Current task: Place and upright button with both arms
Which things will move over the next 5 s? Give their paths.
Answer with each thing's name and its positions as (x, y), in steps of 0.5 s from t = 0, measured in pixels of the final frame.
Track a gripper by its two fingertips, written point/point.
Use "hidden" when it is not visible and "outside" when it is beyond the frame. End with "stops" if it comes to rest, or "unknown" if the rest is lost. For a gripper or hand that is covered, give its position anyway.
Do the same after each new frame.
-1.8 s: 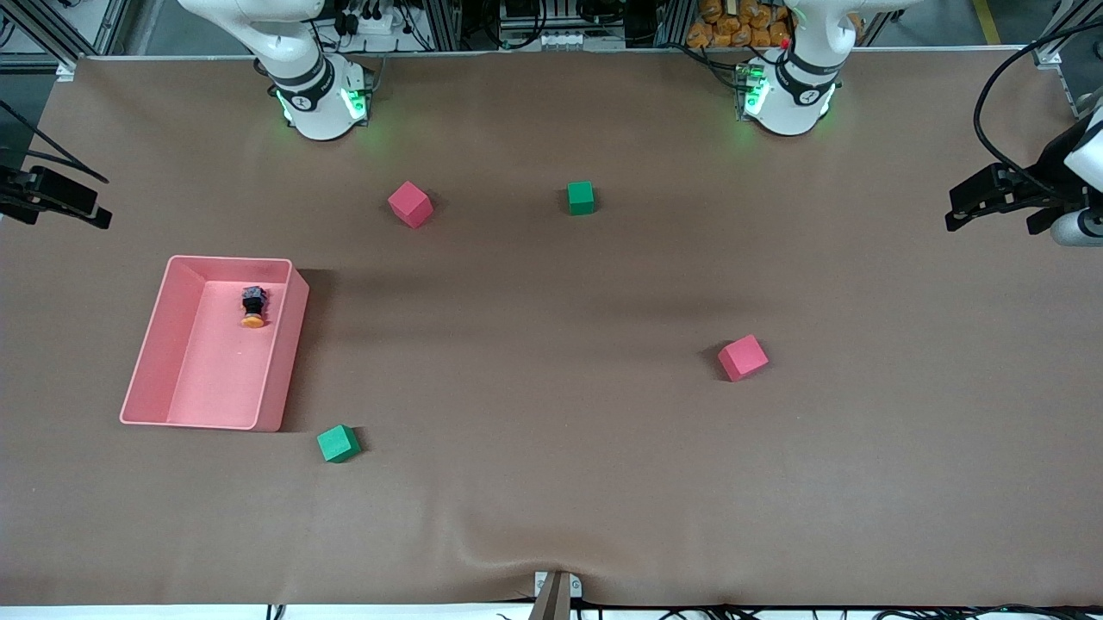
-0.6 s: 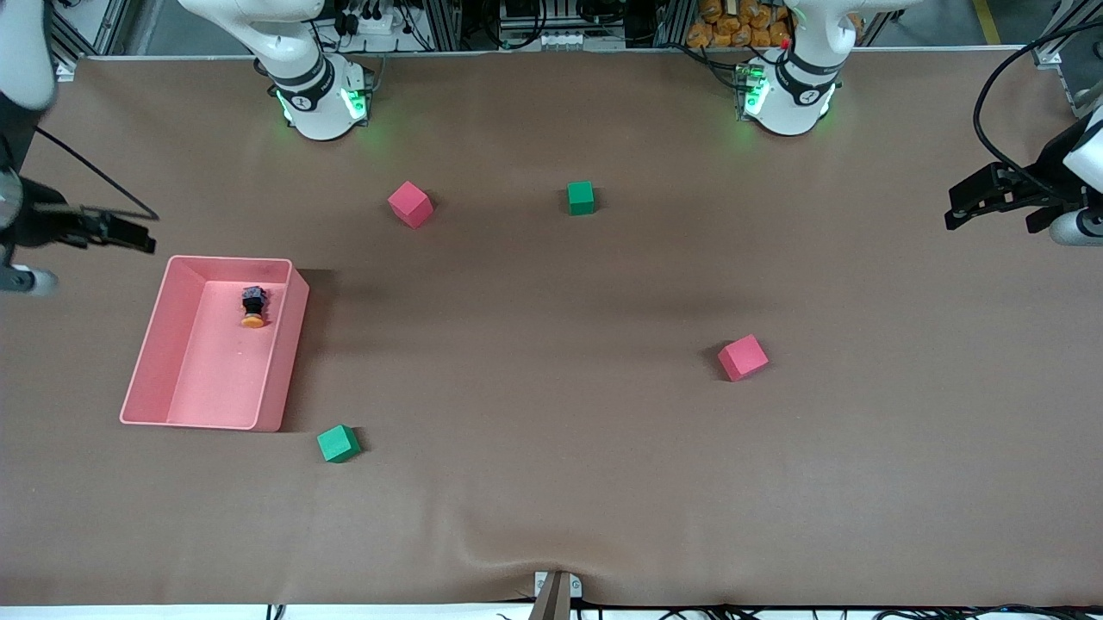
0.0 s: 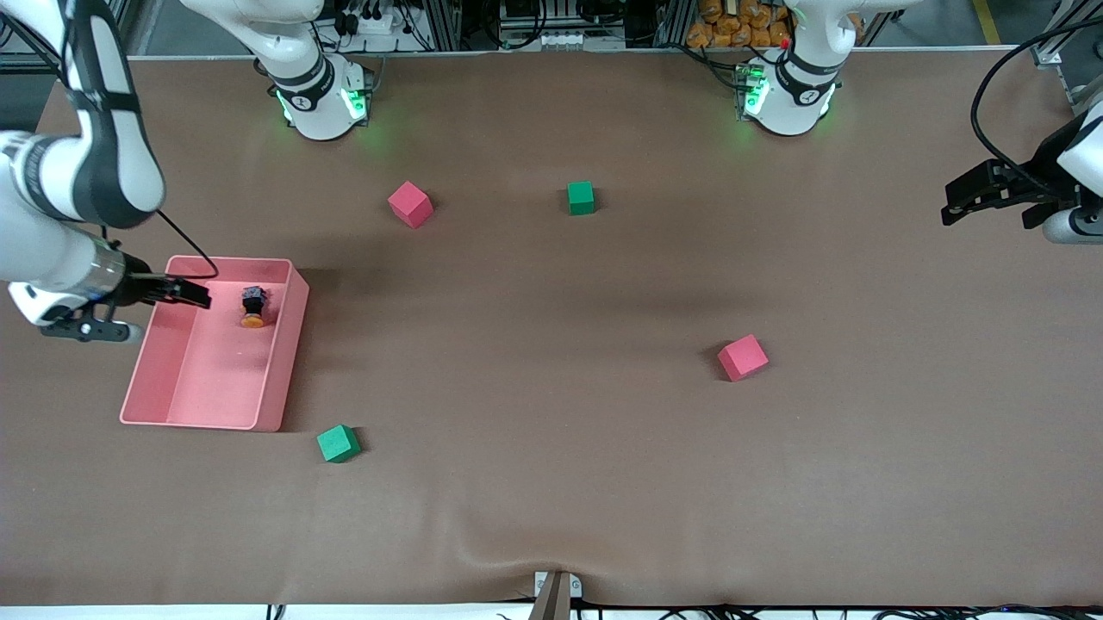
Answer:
robot's right gripper: (154, 298)/(204, 302) (195, 314)/(240, 317) (216, 314)/(258, 317) (224, 311)/(266, 314) (228, 312)/(269, 315) (219, 314)/(261, 316) (227, 308)/(268, 310) (227, 308)/(268, 309) (235, 309)/(262, 310) (240, 310)/(257, 310) (235, 315)/(252, 316)

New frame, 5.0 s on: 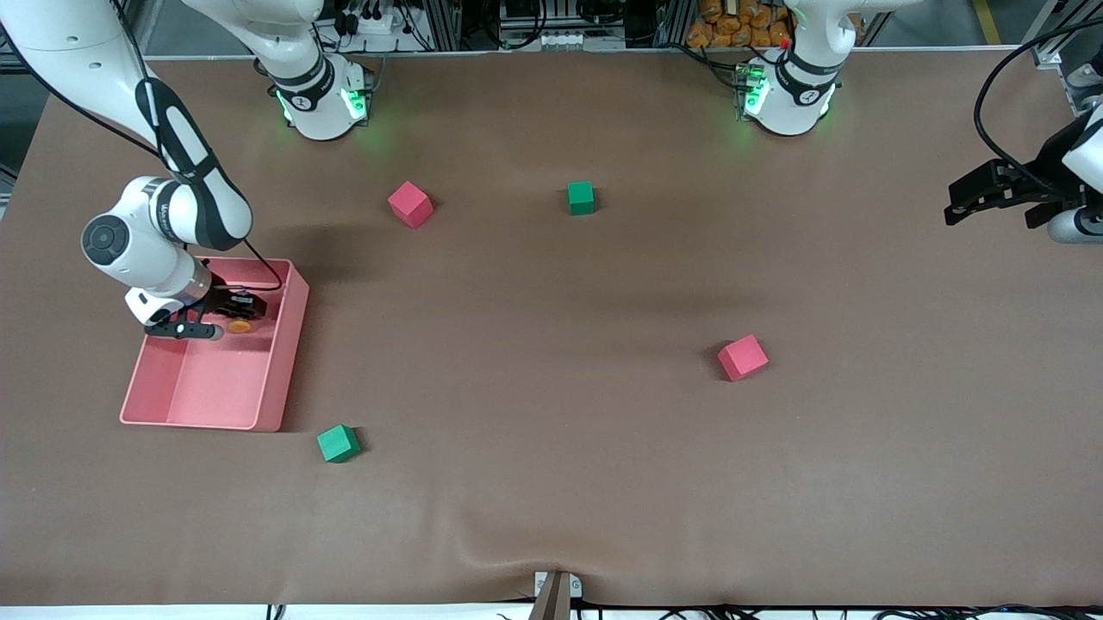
black button with orange cap: (241, 310) (246, 314) (251, 319) (256, 323) (390, 315) (509, 319) (562, 330) (566, 339) (571, 348) stops
robot's left gripper: (951, 219)/(1026, 221) (951, 219)/(1026, 221) (951, 219)/(1026, 221) (951, 219)/(1026, 220) (951, 219)/(1027, 220) (951, 219)/(1027, 220) (951, 219)/(1027, 220) (951, 219)/(1027, 220) (951, 218)/(1026, 219) (940, 220)/(1013, 222) (896, 215)/(964, 222)
robot's right gripper: (236, 314)/(253, 315) (214, 329)/(232, 329) (186, 322)/(206, 321) (233, 332)/(255, 326) (378, 325)/(399, 319) (494, 324)/(514, 323) (549, 329)/(568, 331) (556, 336)/(574, 339) (542, 336)/(582, 343) (503, 341)/(551, 354) (413, 342)/(467, 343)

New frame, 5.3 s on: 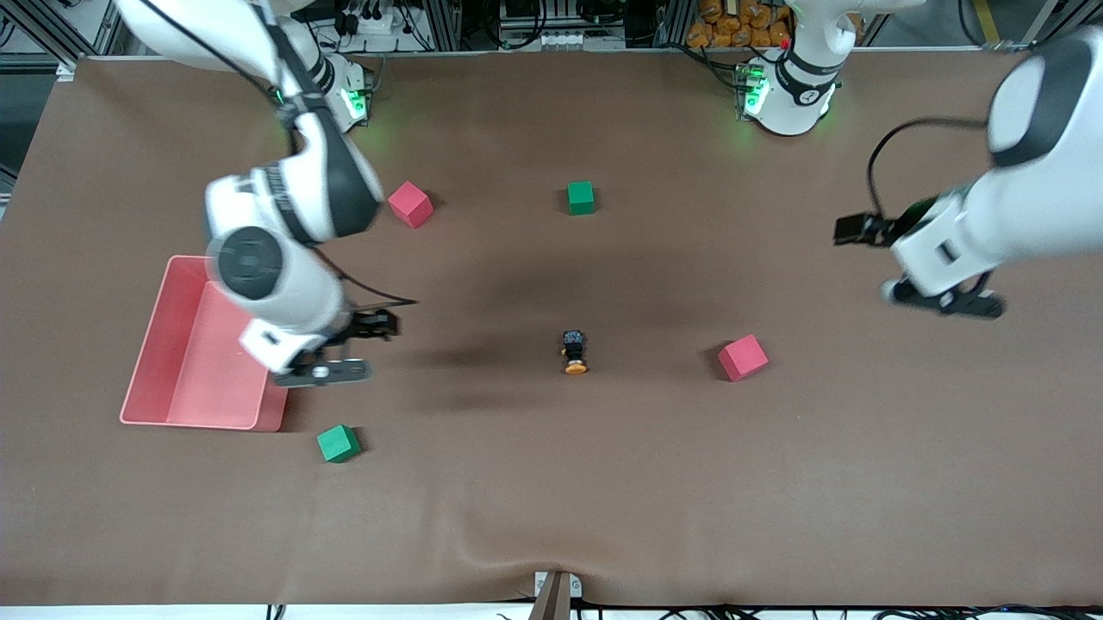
robot's left gripper: (836, 241)/(898, 252) (756, 283)/(813, 289) (665, 307)/(719, 307) (605, 320)/(656, 315) (562, 336)/(609, 332) (554, 336)/(599, 334) (557, 345)/(601, 343) (556, 344)/(597, 342) (563, 345)/(592, 344) (566, 346)/(586, 346) (546, 340)/(565, 338)
robot's right gripper: (326, 340)/(382, 335) (212, 303)/(273, 298) (121, 252)/(188, 243) (58, 230)/(124, 226) (47, 220)/(112, 220) (30, 211)/(100, 217) stops

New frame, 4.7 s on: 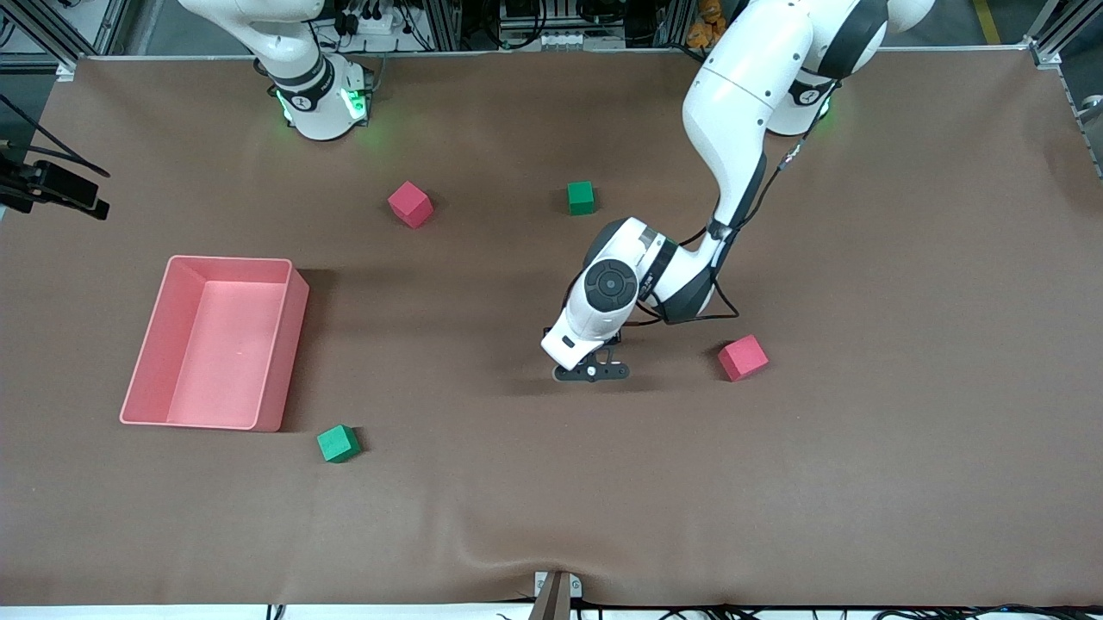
black button with orange cap: hidden hidden (538, 312) (525, 296) (517, 285) (523, 286) (527, 286) stops
robot's left gripper: (564, 348)/(583, 347) (527, 326)/(547, 322) (520, 308)/(538, 300) (513, 287)/(532, 279) (506, 294)/(525, 288) (517, 292)/(535, 287) (521, 292)/(539, 288) (527, 295)/(545, 290) (529, 297)/(550, 291) (512, 289)/(553, 278) (504, 252)/(546, 238)
robot's right gripper: (34, 206)/(104, 212) (35, 207)/(105, 213) (37, 207)/(106, 213) (42, 208)/(111, 213) (45, 209)/(114, 213) (45, 209)/(114, 214) (46, 209)/(115, 214) (46, 209)/(115, 214) (47, 210)/(116, 215) (57, 214)/(124, 217) (64, 217)/(130, 221)

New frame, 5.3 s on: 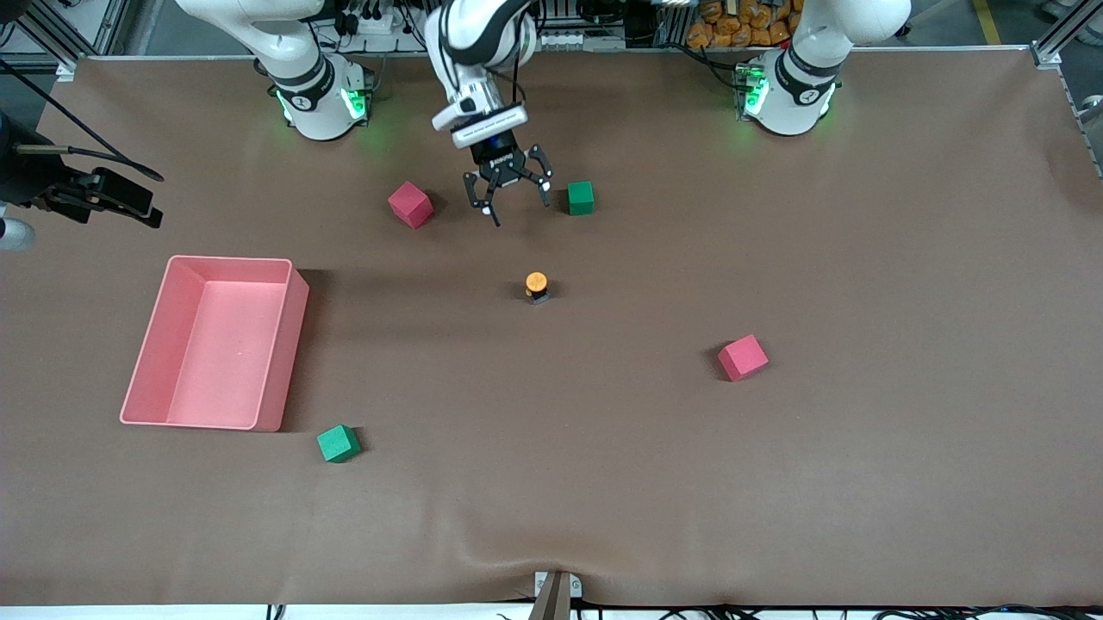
robot's left gripper: (501, 227)/(546, 208) (529, 223)/(580, 200) (571, 227)/(630, 205) (679, 245)/(747, 232) (839, 246)/(910, 244) (923, 192)/(1001, 197) (908, 179)/(985, 187) (917, 194)/(991, 198) (916, 194)/(990, 199) (923, 197)/(998, 201) (932, 199)/(1006, 201)

